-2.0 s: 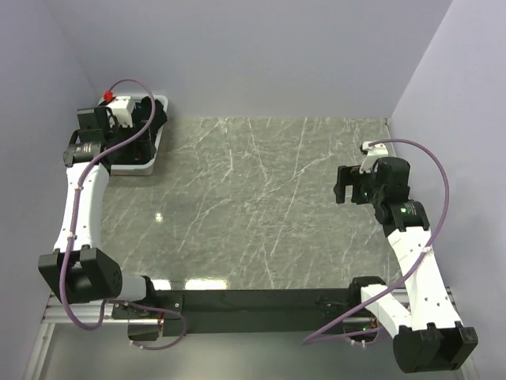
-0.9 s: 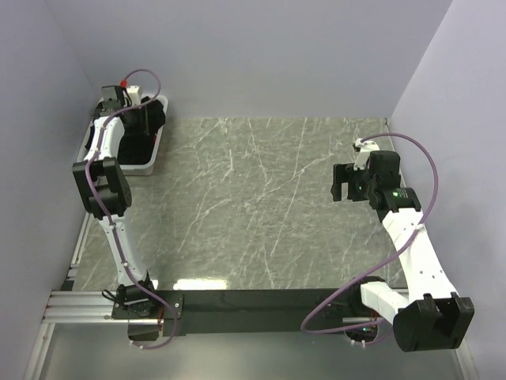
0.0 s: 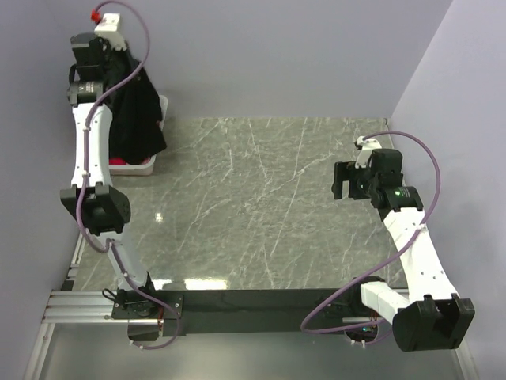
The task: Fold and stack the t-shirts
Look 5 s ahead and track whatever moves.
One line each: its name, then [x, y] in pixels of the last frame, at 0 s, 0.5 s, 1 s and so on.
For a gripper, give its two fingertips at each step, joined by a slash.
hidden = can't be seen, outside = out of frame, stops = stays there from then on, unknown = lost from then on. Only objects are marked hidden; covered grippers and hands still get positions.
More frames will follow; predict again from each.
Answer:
black t-shirt: [131, 112] [272, 101] [278, 224] [278, 226] [275, 221] [267, 208] [263, 199] [263, 199] [265, 197] [266, 191] [276, 157]
robot's left gripper: [140, 64]/[140, 64] [216, 32]/[216, 32] [176, 161]/[193, 157] [228, 203]/[240, 216] [229, 218]/[233, 222] [200, 156]/[203, 157] [232, 194]/[240, 205] [261, 238]/[270, 252] [274, 238]/[274, 238] [232, 168]/[232, 168] [191, 102]/[191, 102]
robot's right gripper: [334, 188]/[360, 185] [346, 179]/[372, 182] [348, 190]/[373, 190] [344, 207]/[367, 207] [330, 209]/[340, 210] [345, 204]/[345, 204] [344, 194]/[359, 195] [349, 208]/[365, 209] [358, 210]/[359, 211] [370, 169]/[370, 169] [401, 112]/[401, 112]

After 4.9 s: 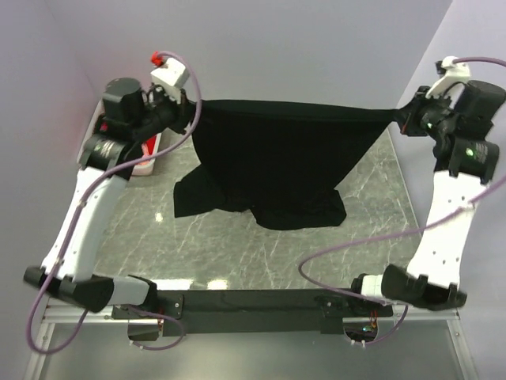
black t-shirt: [276, 159] [277, 145] [280, 129] [296, 70] [257, 137] [255, 212] [274, 221] [272, 222] [272, 222] [268, 221] [265, 219]
robot's left gripper: [197, 105]/[197, 105] [169, 70]/[169, 70] [190, 33]/[190, 33] [142, 24]/[142, 24] [87, 27]/[87, 27] [203, 93]/[203, 93] [263, 125]/[271, 131] [208, 104]/[219, 107] [201, 192]/[207, 193] [199, 177]/[205, 178] [196, 151]/[209, 156]
robot's right gripper: [397, 113]/[397, 113] [430, 80]/[430, 80] [413, 46]/[413, 46] [455, 46]/[455, 46] [473, 87]/[473, 87] [384, 140]/[384, 140] [391, 184]/[394, 185] [361, 182]/[372, 180] [340, 207]/[343, 206] [324, 227]/[327, 226] [315, 225]/[319, 222]

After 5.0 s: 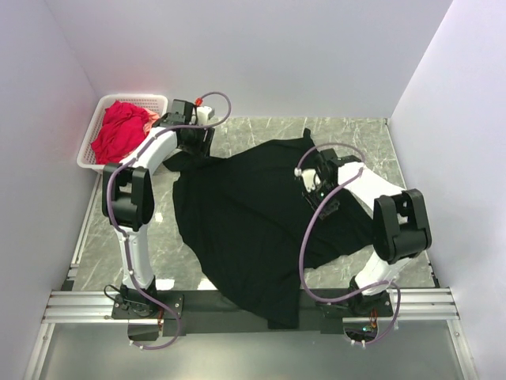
robot's left gripper: [196, 151]/[209, 156] [196, 160]/[206, 164] [201, 162]/[201, 162] [201, 138]/[201, 138] [194, 146]/[200, 147] [192, 150]/[204, 151] [200, 152]/[212, 151] [198, 155]/[206, 155] [197, 158]/[202, 158] [194, 138]/[208, 139] [203, 162]/[216, 165]
robot's right gripper: [315, 225]/[319, 222] [313, 225]/[318, 222] [311, 226]/[316, 224] [310, 229]/[313, 227] [306, 231]/[310, 229] [302, 228]/[307, 225] [299, 229]/[304, 226] [299, 230]/[300, 229] [286, 246]/[286, 245] [266, 216]/[271, 213] [300, 169]/[305, 168]

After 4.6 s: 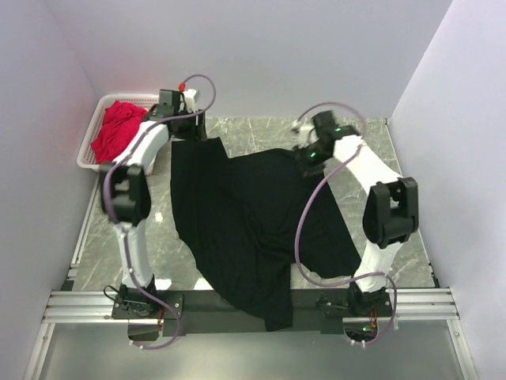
black t-shirt: [258, 222] [257, 221] [256, 220] [255, 219] [255, 218] [255, 218] [258, 214] [255, 211] [251, 203] [247, 196] [247, 196]
robot's left gripper: [193, 136]/[207, 138] [202, 187]/[214, 189] [195, 185]/[206, 185] [193, 182]/[204, 182] [193, 181]/[204, 182] [192, 180]/[203, 181] [191, 175]/[202, 176] [189, 172]/[201, 173] [193, 147]/[206, 149] [188, 163]/[202, 167] [185, 199]/[199, 202]
robot's right gripper: [295, 181]/[299, 179] [301, 168]/[305, 167] [337, 165]/[341, 164] [317, 163]/[331, 160] [304, 180]/[315, 177] [323, 180]/[323, 180] [352, 173]/[358, 172] [351, 154]/[357, 153] [326, 168]/[330, 167] [335, 159]/[337, 158] [328, 186]/[340, 184]

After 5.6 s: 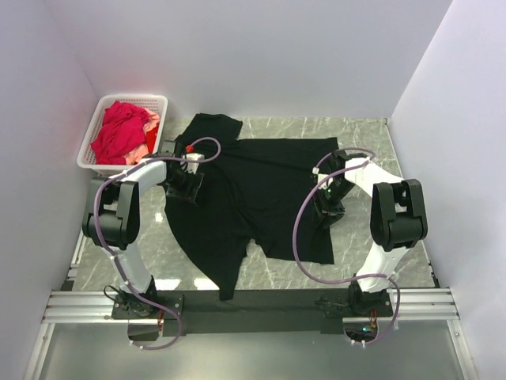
black t-shirt: [247, 196] [247, 196] [247, 196] [249, 195] [251, 190] [251, 183] [251, 183] [251, 183] [250, 186] [250, 194] [251, 201]
robot's left gripper: [185, 201]/[199, 204] [185, 200]/[199, 204] [185, 200]/[198, 204] [185, 198]/[189, 199] [183, 170]/[186, 171] [178, 161]/[192, 168] [211, 242]/[214, 252] [220, 237]/[223, 247] [224, 251]/[224, 251] [226, 272]/[223, 283] [202, 215]/[207, 223]
robot's right gripper: [313, 227]/[323, 227] [319, 228]/[329, 228] [321, 230]/[325, 230] [342, 226]/[342, 226] [356, 218]/[356, 218] [350, 197]/[364, 195] [331, 210]/[337, 209] [328, 212]/[333, 211] [329, 208]/[334, 207] [331, 205]/[337, 204] [334, 210]/[339, 208]

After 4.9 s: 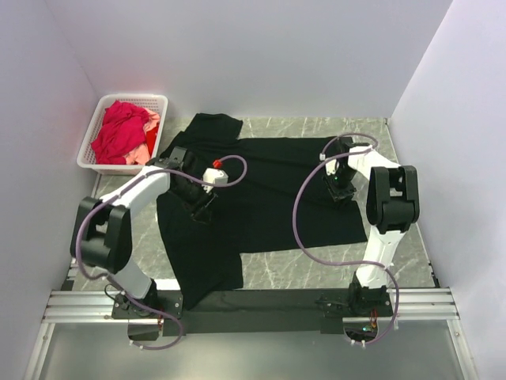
black t-shirt: [251, 200] [252, 205] [253, 211] stops
robot's left gripper: [205, 214]/[210, 222] [197, 226]/[201, 234] [195, 185]/[200, 191] [182, 144]/[193, 147] [181, 141]/[192, 143] [183, 145]/[194, 147] [187, 163]/[196, 166] [186, 176]/[196, 180] [181, 143]/[192, 147] [176, 146]/[187, 149] [177, 148]/[188, 151]
robot's right gripper: [334, 209]/[339, 207] [341, 227]/[346, 225] [342, 165]/[347, 164] [337, 149]/[349, 148] [333, 139]/[349, 139] [335, 147]/[350, 145] [341, 152]/[352, 149] [343, 154]/[355, 151] [342, 148]/[357, 146] [341, 151]/[349, 148] [342, 152]/[346, 150]

